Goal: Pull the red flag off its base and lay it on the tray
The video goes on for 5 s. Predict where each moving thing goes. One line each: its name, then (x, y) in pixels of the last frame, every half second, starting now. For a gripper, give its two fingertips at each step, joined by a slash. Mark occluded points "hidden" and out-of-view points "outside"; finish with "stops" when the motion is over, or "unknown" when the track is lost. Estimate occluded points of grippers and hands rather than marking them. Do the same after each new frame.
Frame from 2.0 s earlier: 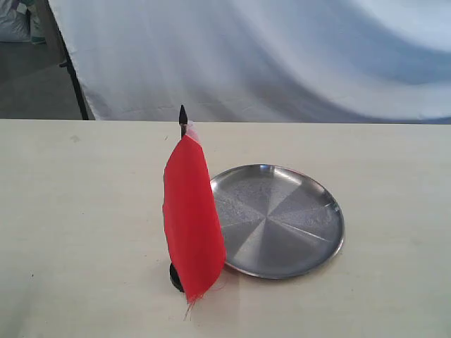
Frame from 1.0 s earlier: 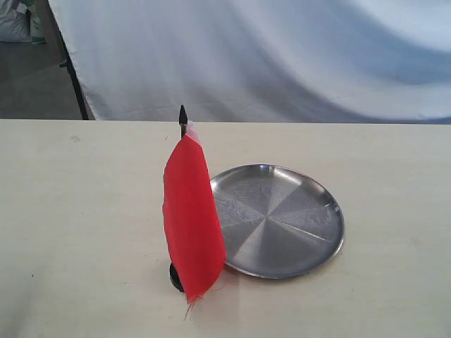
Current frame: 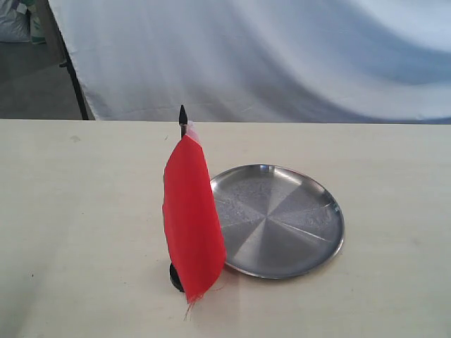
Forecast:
red flag on black pole: (192, 215) (192, 215) (192, 215) (192, 215) (192, 215) (192, 215) (192, 215) (193, 210) (195, 193) (198, 196) (202, 213)
robot's left gripper: outside outside outside (71, 194)/(71, 194) (113, 245)/(113, 245) (118, 251)/(127, 265) (150, 287)/(161, 320) (186, 246)/(200, 273) (198, 228)/(213, 252) (199, 227)/(214, 244) (165, 241)/(184, 259)

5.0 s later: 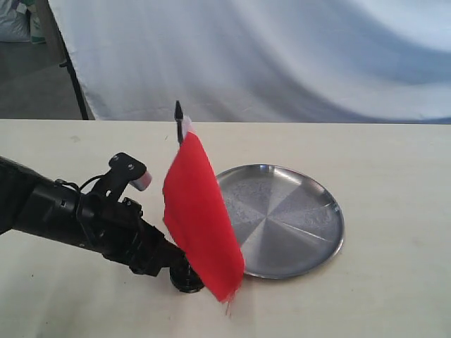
red flag on black pole: (202, 213) (205, 203) (211, 198) (204, 192) (207, 187) (221, 161) (235, 140) (258, 177) (271, 206) (276, 201) (276, 201)
robot's left gripper: (165, 241)/(184, 259) (185, 222)/(203, 242) (189, 214)/(206, 234) (198, 221)/(199, 224) (204, 220)/(205, 222) (222, 195)/(223, 197) (244, 182)/(245, 182) (266, 212)/(268, 211) (256, 218)/(271, 213) (277, 199)/(286, 194) (287, 133)/(287, 133)

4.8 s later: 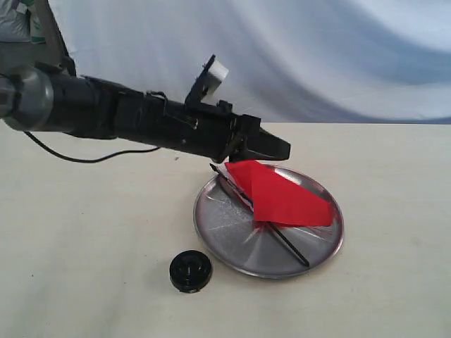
robot's left gripper: (290, 153)/(290, 153) (259, 102)/(259, 102) (143, 124)/(143, 124) (135, 168)/(135, 168) (134, 176)/(134, 176) (107, 196)/(107, 196) (40, 243)/(40, 243) (6, 283)/(6, 283) outside outside outside

